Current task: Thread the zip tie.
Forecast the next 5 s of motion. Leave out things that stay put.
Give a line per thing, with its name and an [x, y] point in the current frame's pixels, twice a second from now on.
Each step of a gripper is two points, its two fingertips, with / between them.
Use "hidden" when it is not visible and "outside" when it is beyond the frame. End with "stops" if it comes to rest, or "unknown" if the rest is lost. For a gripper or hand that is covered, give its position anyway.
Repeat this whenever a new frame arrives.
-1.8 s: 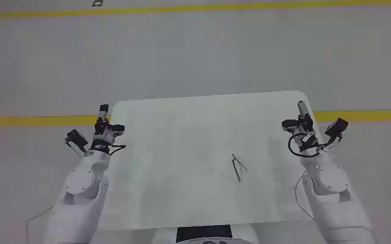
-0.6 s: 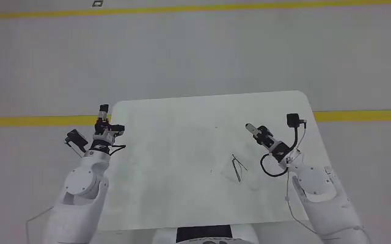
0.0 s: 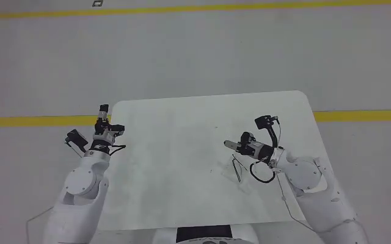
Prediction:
robot's left gripper: [118, 128]/[104, 107] [118, 128]/[104, 107] [118, 128]/[104, 107] [118, 128]/[104, 107] [118, 128]/[104, 107] [129, 129]/[117, 110] [145, 133]/[132, 117] [155, 137]/[141, 122] stops
robot's right gripper: [224, 144]/[242, 138] [216, 165]/[238, 146] [216, 179]/[237, 155] [216, 182]/[238, 158] [215, 182]/[238, 159] [215, 182]/[238, 159] [215, 181]/[238, 159] [215, 181]/[238, 159] [221, 181]/[246, 160] [218, 181]/[243, 160] [220, 177]/[247, 160]

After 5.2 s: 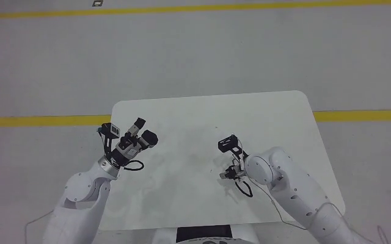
robot's right gripper: [219, 178]/[247, 163] [218, 179]/[247, 164] [216, 178]/[244, 164] [223, 172]/[241, 163] [231, 170]/[233, 169] [232, 170]/[235, 169] [233, 170]/[236, 168] [233, 168]/[233, 167] [232, 167]/[233, 167] [231, 166]/[231, 166] [228, 168]/[228, 167]

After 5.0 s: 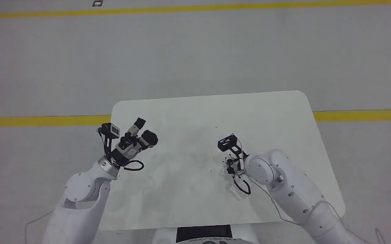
black zip tie: [230, 169] [230, 170] [230, 170] [230, 170] [230, 167] [230, 160] [226, 157] [222, 153] [220, 151] [214, 144] [205, 134]
robot's left gripper: [154, 137]/[141, 122] [154, 137]/[141, 122] [154, 137]/[141, 122] [154, 137]/[141, 122] [154, 137]/[141, 122] [154, 137]/[141, 122] [160, 141]/[148, 132] stops
robot's right gripper: [228, 168]/[228, 167] [225, 169]/[234, 165] [226, 172]/[232, 168] [224, 172]/[232, 168] [228, 166]/[229, 166] [228, 159]/[229, 158] [219, 152]/[219, 152] [219, 150]/[219, 150] [219, 150]/[219, 150] [210, 143]/[211, 143] [204, 133]/[205, 133]

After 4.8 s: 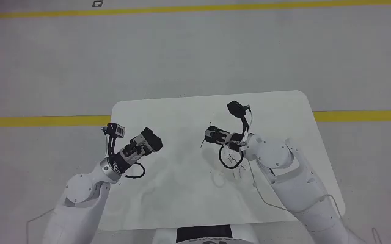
black zip tie: [206, 135] [203, 134] [201, 132] [201, 130] [201, 127] [200, 126] [199, 127] [199, 127] [199, 127] [198, 129] [197, 130]
robot's left gripper: [159, 141]/[148, 132] [159, 143]/[158, 140] [159, 141]/[163, 141] [164, 136]/[185, 149] [166, 132]/[190, 149] [172, 130]/[196, 152] [174, 128]/[199, 150] [175, 127]/[199, 149] [175, 127]/[200, 149] [184, 129]/[197, 142] [188, 131]/[196, 139]
robot's right gripper: [204, 133]/[204, 133] [202, 132]/[202, 132] [200, 131]/[200, 131] [201, 127]/[201, 127] [200, 125]/[200, 125] [200, 124]/[200, 125] [199, 125]/[199, 125] [198, 124]/[199, 124] [198, 125]/[198, 125] [199, 125]/[199, 125] [197, 128]/[197, 128]

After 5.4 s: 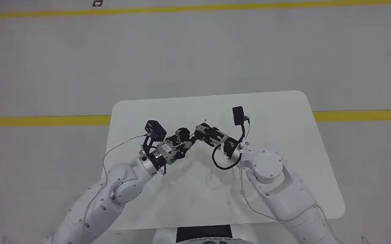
black zip tie: [196, 131] [195, 132] [193, 132] [187, 128] [174, 124] [172, 127] [165, 137] [167, 145] [169, 152] stops
robot's left gripper: [187, 131]/[195, 138] [190, 134]/[193, 137] [191, 136]/[192, 136] [186, 134]/[186, 134] [175, 128]/[175, 128] [173, 131]/[173, 131] [163, 142]/[163, 142] [161, 153]/[161, 153] [168, 157]/[168, 157] stops
robot's right gripper: [196, 128]/[196, 128] [194, 129]/[194, 129] [194, 130]/[194, 130] [198, 117]/[205, 131] [202, 122]/[208, 136] [203, 131]/[203, 147] [205, 135]/[203, 150] [203, 136]/[200, 152] [195, 139]/[192, 152] [189, 143]/[189, 152] [187, 145]/[187, 150]

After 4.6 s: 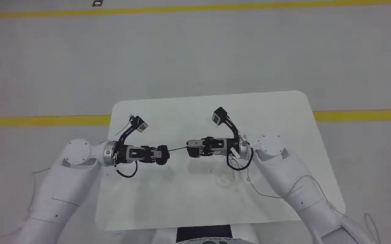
robot's left gripper: [169, 156]/[169, 156] [169, 156]/[169, 156] [169, 156]/[169, 156] [169, 156]/[169, 156] [169, 156]/[169, 156] [169, 156]/[169, 156] [170, 154]/[166, 151] [170, 154]/[163, 149] [171, 151]/[161, 144] [173, 151]/[162, 144] [175, 148]/[170, 144]
robot's right gripper: [188, 144]/[188, 150] [187, 146]/[187, 150] [186, 147]/[187, 150] [185, 149]/[186, 151] [184, 150]/[184, 151] [183, 150]/[183, 150] [184, 149]/[184, 149] [181, 149]/[181, 149] [181, 144]/[181, 144] [177, 147]/[177, 147] [177, 147]/[177, 147]

